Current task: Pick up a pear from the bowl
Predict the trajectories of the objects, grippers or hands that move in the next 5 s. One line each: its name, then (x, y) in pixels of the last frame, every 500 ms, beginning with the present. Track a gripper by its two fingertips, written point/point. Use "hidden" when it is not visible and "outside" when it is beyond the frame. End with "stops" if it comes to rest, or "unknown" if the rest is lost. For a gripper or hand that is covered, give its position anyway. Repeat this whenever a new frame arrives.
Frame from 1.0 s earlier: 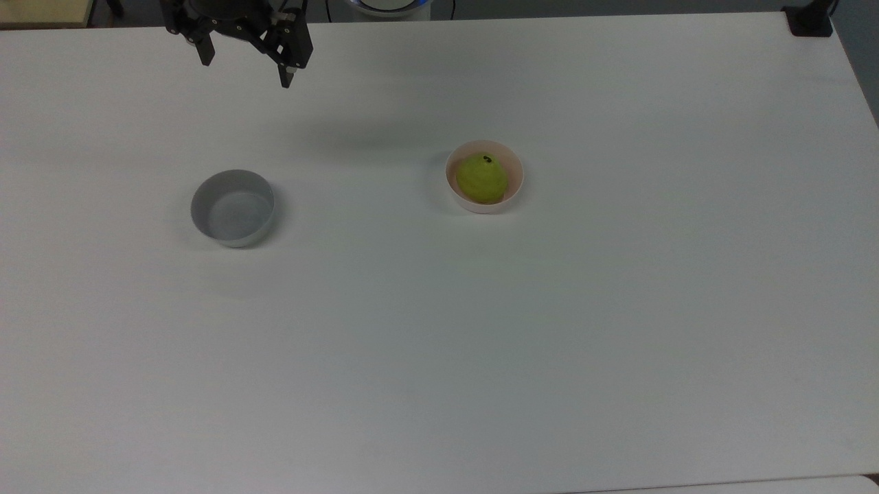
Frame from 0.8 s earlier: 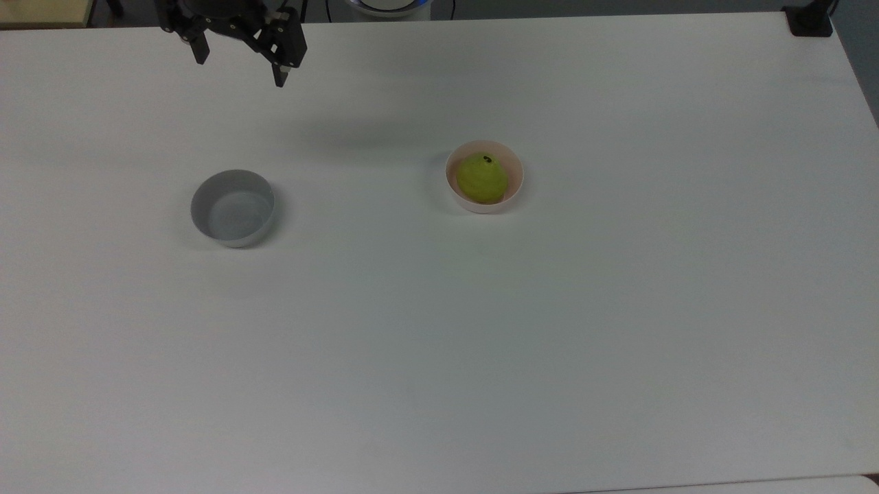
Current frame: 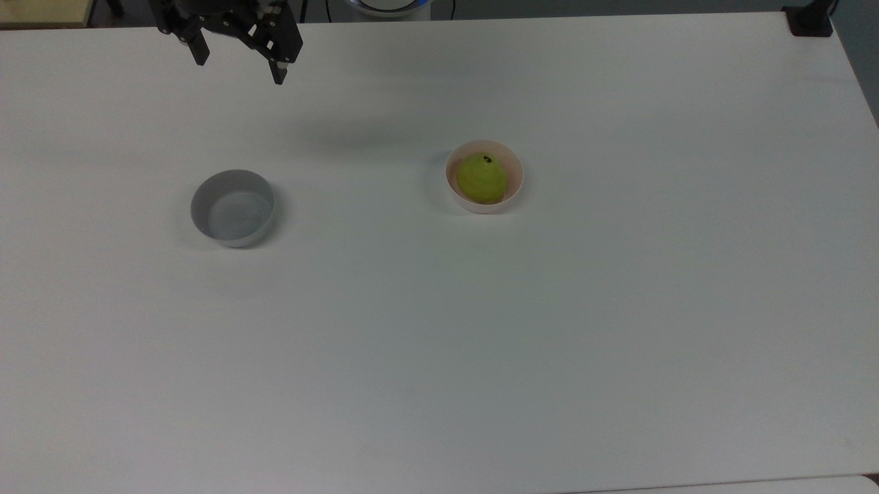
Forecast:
green pear: (482, 178) (482, 178) (482, 178) (482, 178) (482, 178) (482, 178) (482, 178) (483, 178) (486, 172) (480, 155) (427, 145)
gripper: (209, 66)/(279, 82) (208, 69)/(281, 80) (266, 79)/(341, 83) (404, 89)/(475, 79) (450, 125)/(511, 108) (455, 172)/(507, 150) (458, 187)/(504, 164) (468, 185)/(501, 167) (469, 184)/(500, 167) (468, 152)/(504, 136) (402, 149)/(443, 134)

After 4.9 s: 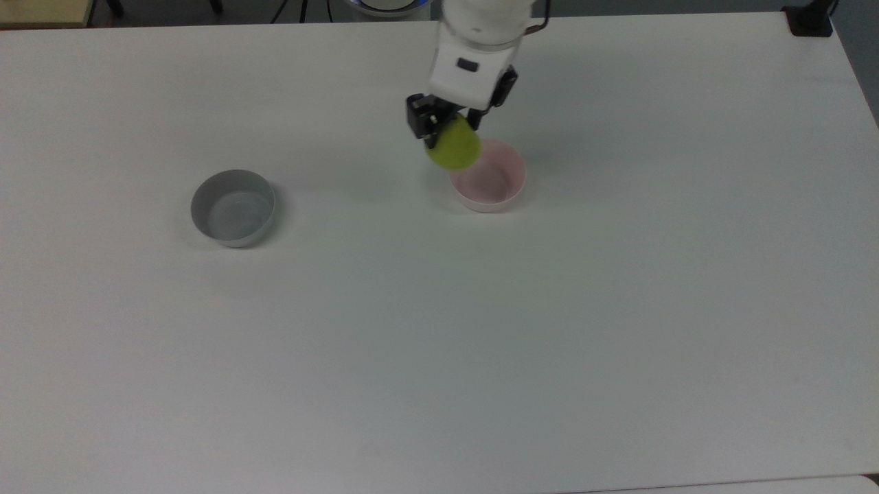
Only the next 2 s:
green pear: (452, 143) (341, 151) (349, 190) (367, 211) (372, 213)
gripper: (428, 146)/(467, 130) (317, 154)/(360, 142) (328, 194)/(368, 181) (348, 215)/(385, 202) (344, 218)/(394, 202)

